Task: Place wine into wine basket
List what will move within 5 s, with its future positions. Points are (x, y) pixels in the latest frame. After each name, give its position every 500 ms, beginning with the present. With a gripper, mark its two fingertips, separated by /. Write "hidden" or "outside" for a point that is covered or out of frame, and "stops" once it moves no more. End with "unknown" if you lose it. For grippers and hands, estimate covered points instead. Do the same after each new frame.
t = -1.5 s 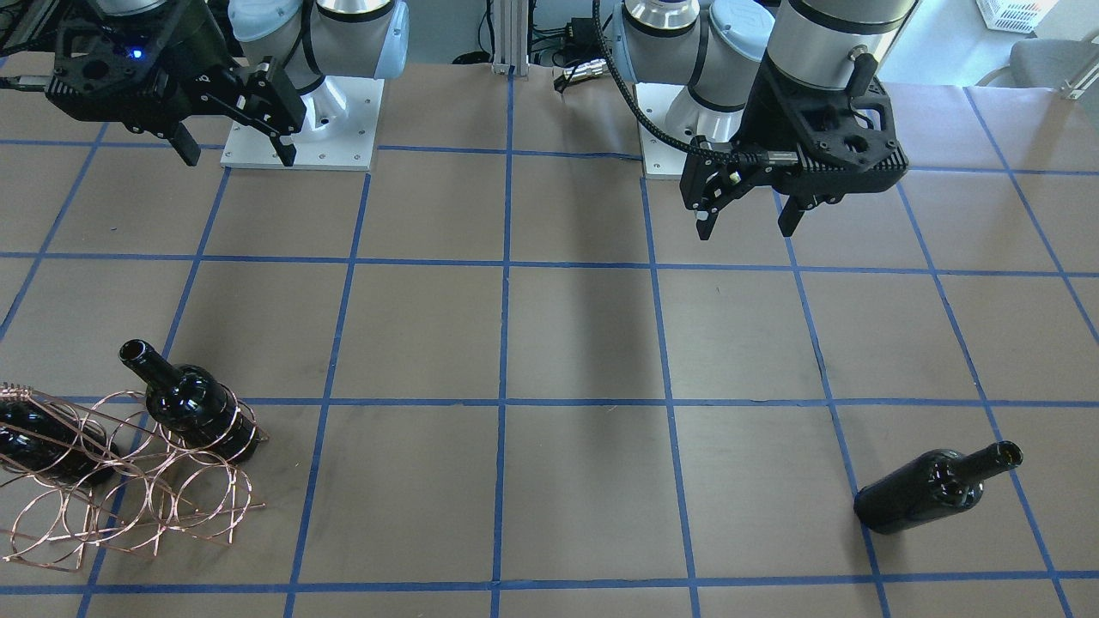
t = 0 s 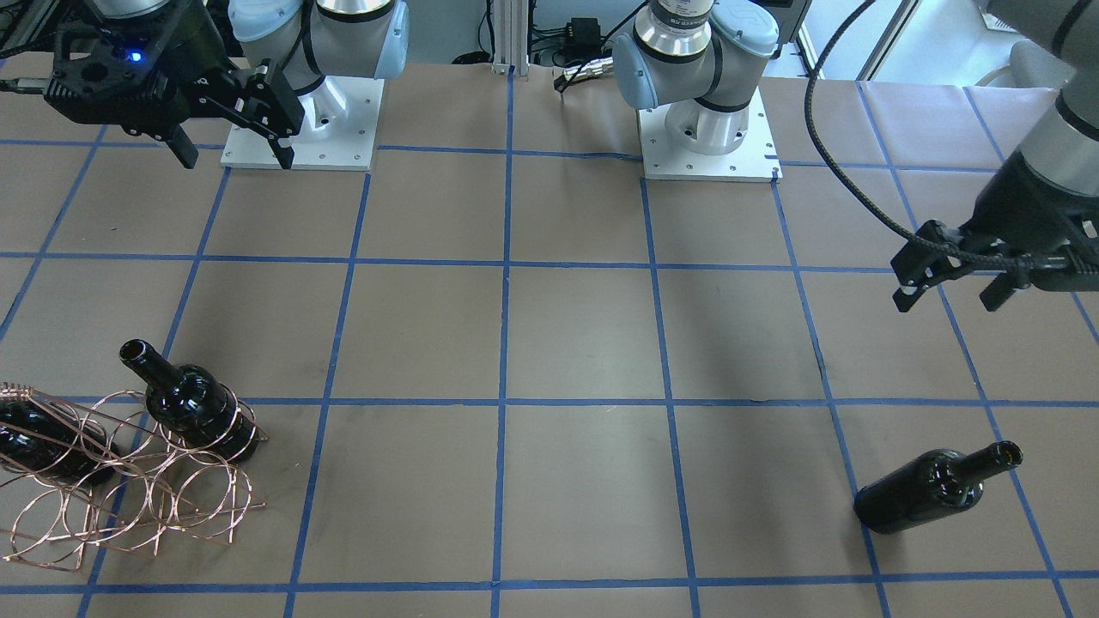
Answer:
dark wine bottle: (929, 489) (929, 489) (929, 489) (929, 489) (929, 489) (929, 489) (929, 489) (929, 489) (915, 483) (844, 449) (773, 416)
robot's left gripper: (975, 304)/(894, 305) (999, 386)/(919, 385) (1022, 441)/(938, 437) (1038, 478)/(953, 472) (1024, 488)/(944, 480) (1020, 484)/(942, 477) (1023, 481)/(949, 475) (997, 479)/(954, 476) (987, 475)/(951, 472) (981, 472)/(954, 470) (895, 431)/(868, 432)

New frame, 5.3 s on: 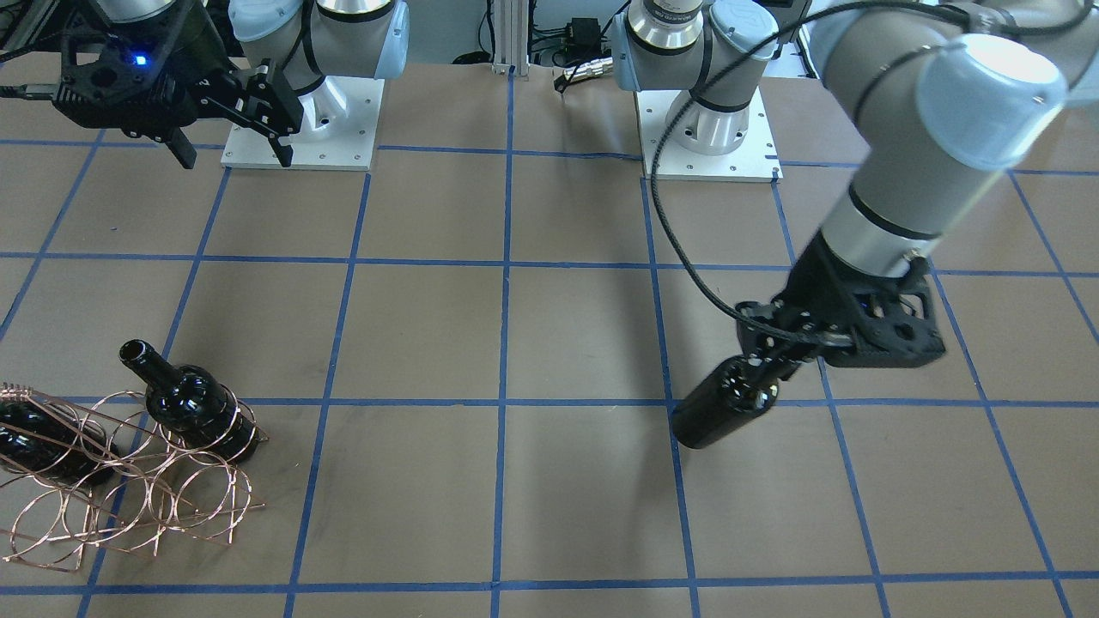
dark wine bottle: (731, 397) (606, 342) (523, 306) (527, 308) (532, 310) (530, 316) (531, 317) (535, 316) stops
robot's left gripper: (771, 373)/(743, 372) (593, 278)/(566, 272) (532, 271)/(508, 264) (535, 275)/(511, 268) (545, 277)/(520, 271) (543, 281)/(519, 275) (543, 286)/(518, 280) (545, 284)/(520, 278) (555, 286)/(528, 281) (560, 288)/(527, 281) (604, 273)/(558, 266)
robot's right gripper: (285, 161)/(195, 162) (287, 161)/(197, 162) (288, 162)/(199, 162) (287, 162)/(198, 163) (287, 163)/(198, 164) (289, 166)/(200, 168) (288, 170)/(200, 172) (284, 176)/(194, 177) (276, 188)/(183, 190) (277, 185)/(184, 187) (280, 177)/(189, 178)

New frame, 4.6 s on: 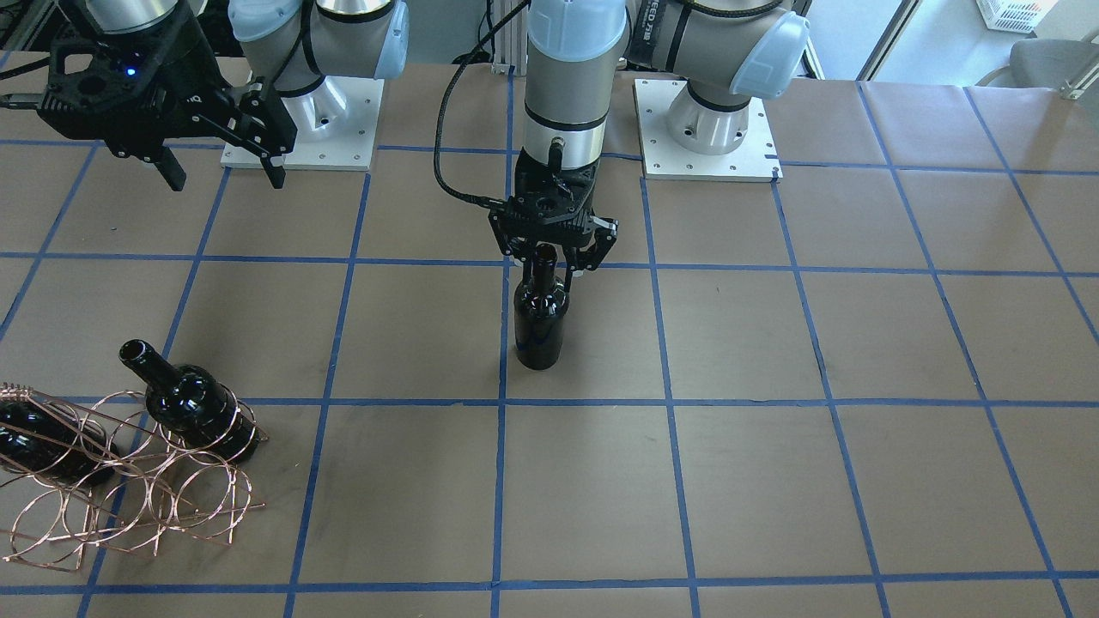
robot's left gripper: (563, 288)/(529, 281) (617, 264)/(571, 259) (724, 216)/(669, 213) (810, 182)/(755, 180) (825, 203)/(773, 201) (840, 203)/(787, 201) stops
robot's right gripper: (277, 183)/(185, 184) (280, 177)/(190, 178) (280, 178)/(188, 178) (281, 171)/(190, 169) (398, 182)/(310, 178) (543, 221)/(460, 216) (572, 251)/(494, 247) (576, 269)/(505, 266) (576, 272)/(509, 270) (573, 282)/(510, 279) (569, 286)/(510, 283)

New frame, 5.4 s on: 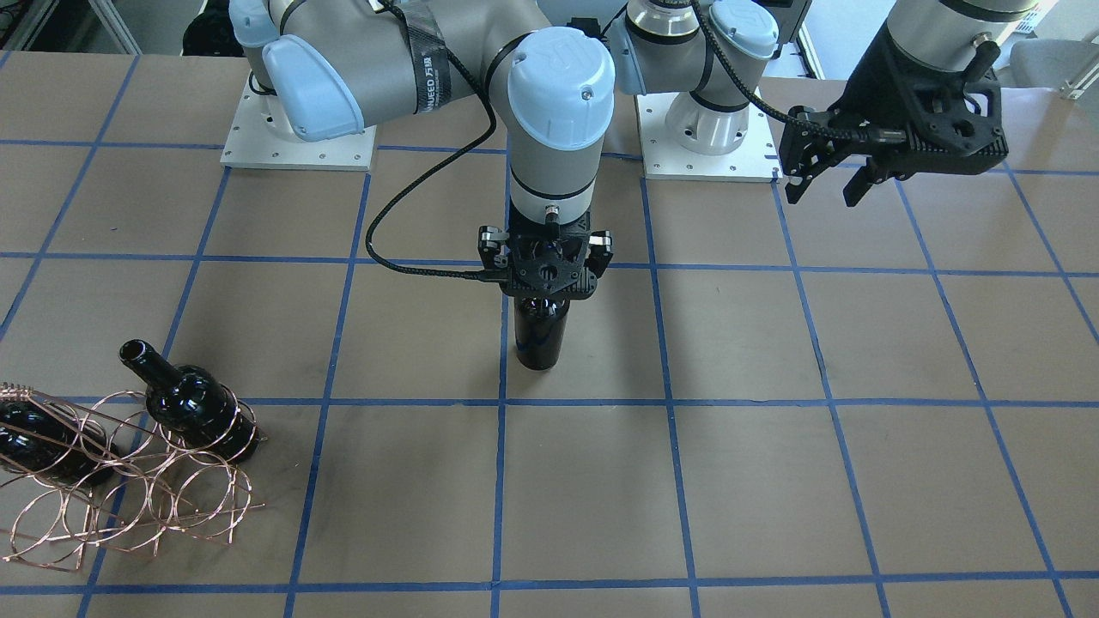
dark wine bottle: (541, 316) (541, 316) (524, 313) (505, 311) (486, 308) (372, 274) (243, 242) (119, 226) (76, 240) (63, 305) (58, 346)
robot's right gripper: (567, 286)/(512, 283) (566, 283)/(516, 280) (559, 282)/(527, 281) (551, 282)/(526, 282) (506, 271)/(480, 273) (379, 228)/(348, 231) (237, 177)/(203, 182) (89, 156)/(50, 162) (27, 178)/outside (15, 245)/outside (16, 288)/outside

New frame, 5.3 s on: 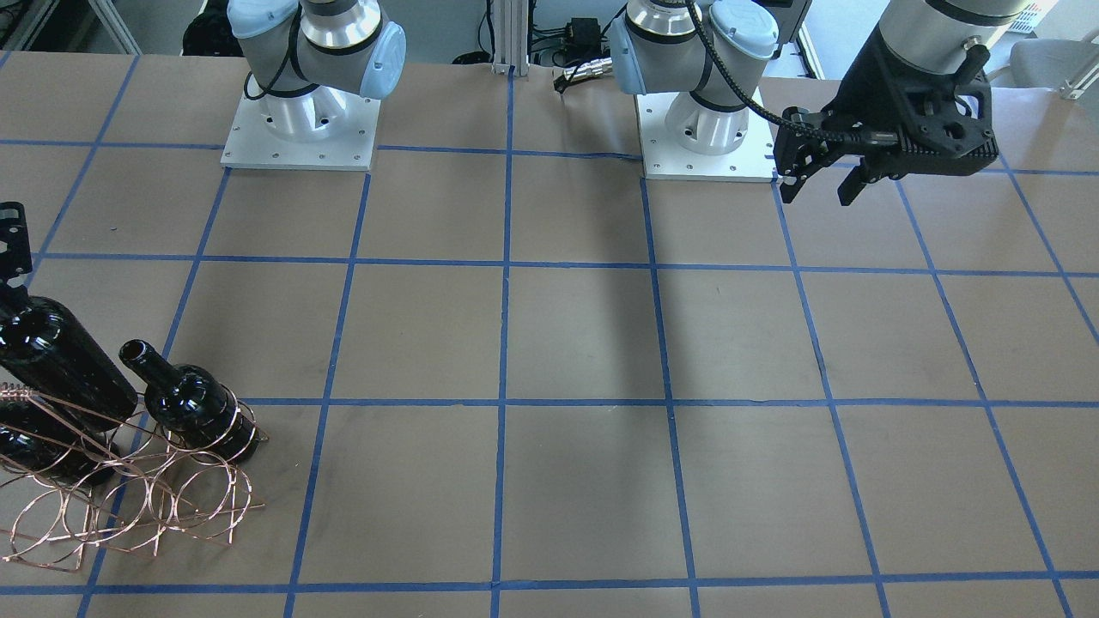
dark wine bottle: (60, 357) (69, 373) (77, 386) (83, 392) (88, 397) (97, 407) (101, 414) (104, 420) stops
robot's left gripper: (838, 200)/(784, 198) (837, 200)/(784, 198) (833, 200)/(779, 199) (803, 205)/(743, 206) (809, 220)/(741, 221) stops
robot's right gripper: (16, 302)/outside (28, 322)/outside (36, 329)/outside (44, 337)/(7, 351) (51, 347)/(15, 361) (59, 361)/(25, 376) (68, 371)/(34, 385) (74, 380)/(41, 395) (82, 389)/(50, 404) (88, 380)/(38, 402) (70, 314)/outside

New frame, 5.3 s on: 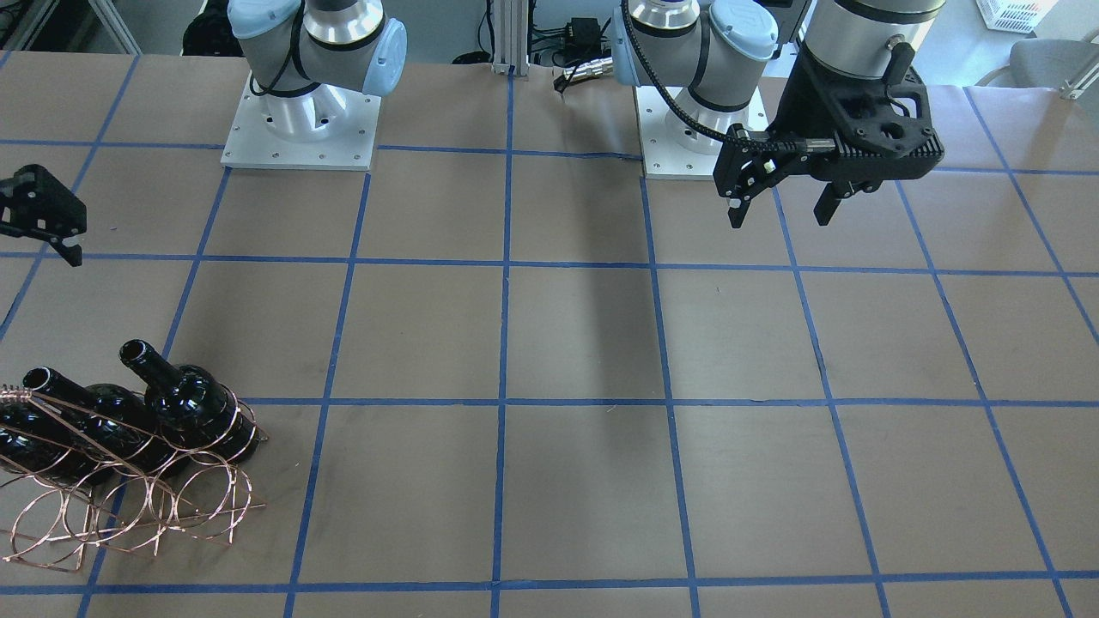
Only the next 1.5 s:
robot's right gripper: (69, 252)/outside (113, 185)/(15, 178) (210, 173)/(116, 161) (251, 183)/(161, 171)

